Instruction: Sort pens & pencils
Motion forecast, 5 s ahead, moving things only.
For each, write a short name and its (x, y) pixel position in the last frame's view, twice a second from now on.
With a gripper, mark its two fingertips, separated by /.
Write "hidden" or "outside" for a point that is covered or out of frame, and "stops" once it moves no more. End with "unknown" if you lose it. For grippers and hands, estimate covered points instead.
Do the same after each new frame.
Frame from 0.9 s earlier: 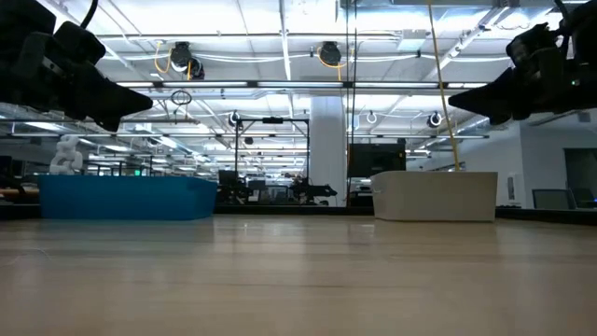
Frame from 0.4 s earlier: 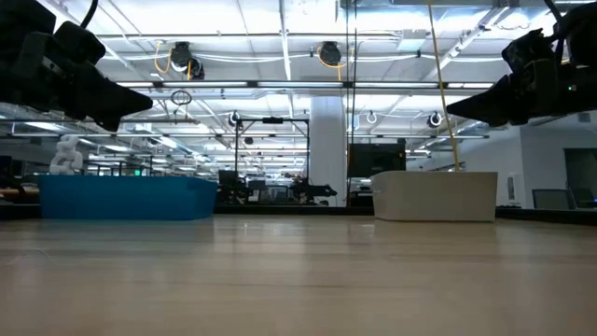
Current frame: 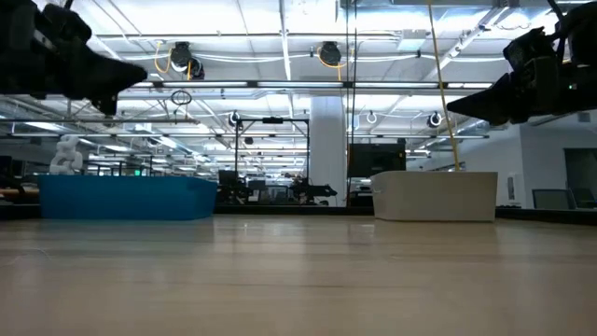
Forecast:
robot's left gripper: (147, 78)/(144, 76) (144, 78)/(141, 75) (143, 81)/(140, 78) (108, 114)/(112, 115) (113, 114)/(117, 114) (117, 114)/(120, 114) (117, 114)/(120, 114) (117, 114)/(120, 114) (117, 113)/(120, 114) (117, 113)/(120, 114) (157, 106)/(158, 104)
robot's right gripper: (456, 120)/(456, 120) (457, 78)/(457, 78) (457, 79)/(457, 79) (457, 78)/(457, 78) (457, 79)/(457, 79) (457, 98)/(457, 98) stops

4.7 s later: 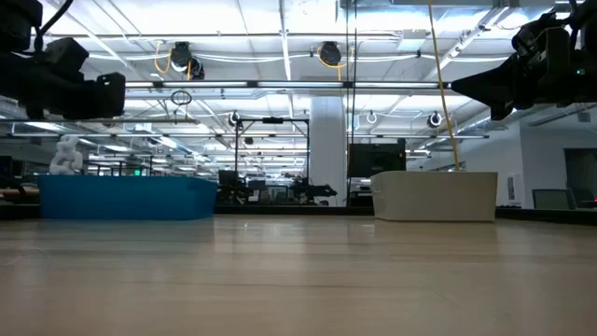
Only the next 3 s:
robot's left gripper: (120, 113)/(124, 113) (143, 74)/(140, 71) (147, 96)/(144, 94) (151, 100)/(149, 98) stops

